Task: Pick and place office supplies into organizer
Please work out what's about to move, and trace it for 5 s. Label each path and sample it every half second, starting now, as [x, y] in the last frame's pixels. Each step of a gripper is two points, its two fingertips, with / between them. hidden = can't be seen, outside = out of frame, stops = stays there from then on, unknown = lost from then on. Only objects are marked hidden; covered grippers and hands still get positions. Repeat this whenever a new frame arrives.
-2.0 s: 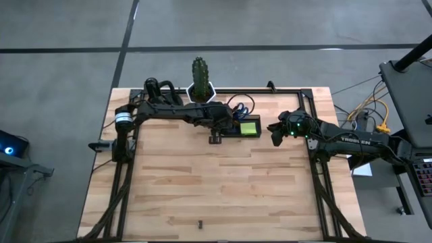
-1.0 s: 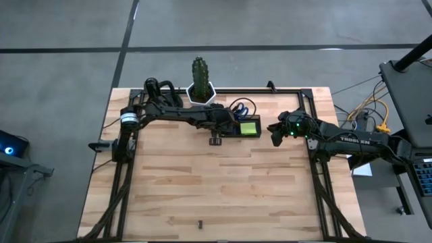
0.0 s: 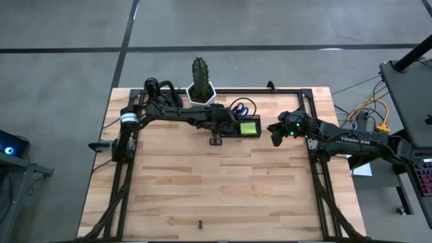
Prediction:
robot's left gripper: [224, 125]/[224, 126] [225, 123]/[225, 128] [232, 121]/[232, 126] [246, 129]/[246, 135] [238, 166]/[237, 172] [220, 197]/[220, 204] [207, 214]/[212, 216] [202, 223]/[207, 223] [200, 232]/[206, 231] [199, 229]/[204, 229] [199, 226]/[205, 226]

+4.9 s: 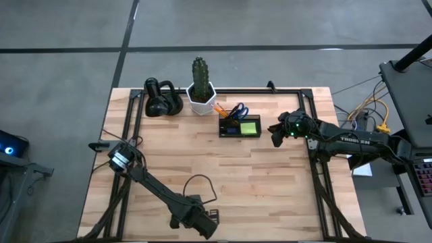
robot's left gripper: [199, 226]/[205, 226] [200, 226]/[205, 226] [200, 227]/[205, 227] [203, 228]/[203, 228] [209, 222]/[209, 222] [233, 182]/[233, 182] [244, 132]/[244, 132] [238, 123]/[238, 123] [234, 126]/[234, 126] [234, 129]/[234, 129] [233, 130]/[233, 131]

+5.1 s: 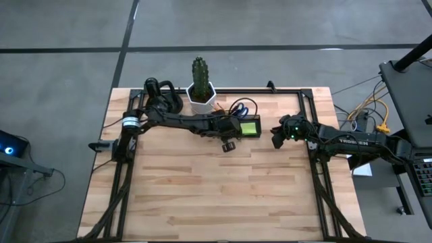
robot's left gripper: [233, 130]/[233, 131] [243, 121]/[244, 123] [245, 97]/[245, 97] [212, 107]/[212, 107] [177, 128]/[177, 128] [166, 135]/[166, 135] [166, 137]/[166, 137] [167, 136]/[167, 136] [168, 138]/[168, 138] [169, 141]/[169, 141] [169, 142]/[169, 142]
robot's right gripper: [270, 131]/[271, 130] [270, 131]/[271, 130] [270, 131]/[271, 130] [270, 131]/[271, 130] [270, 131]/[271, 130] [262, 114]/[262, 114] [264, 126]/[264, 126] [274, 132]/[274, 132] [271, 140]/[271, 140] [271, 140]/[271, 140] [271, 149]/[271, 149]

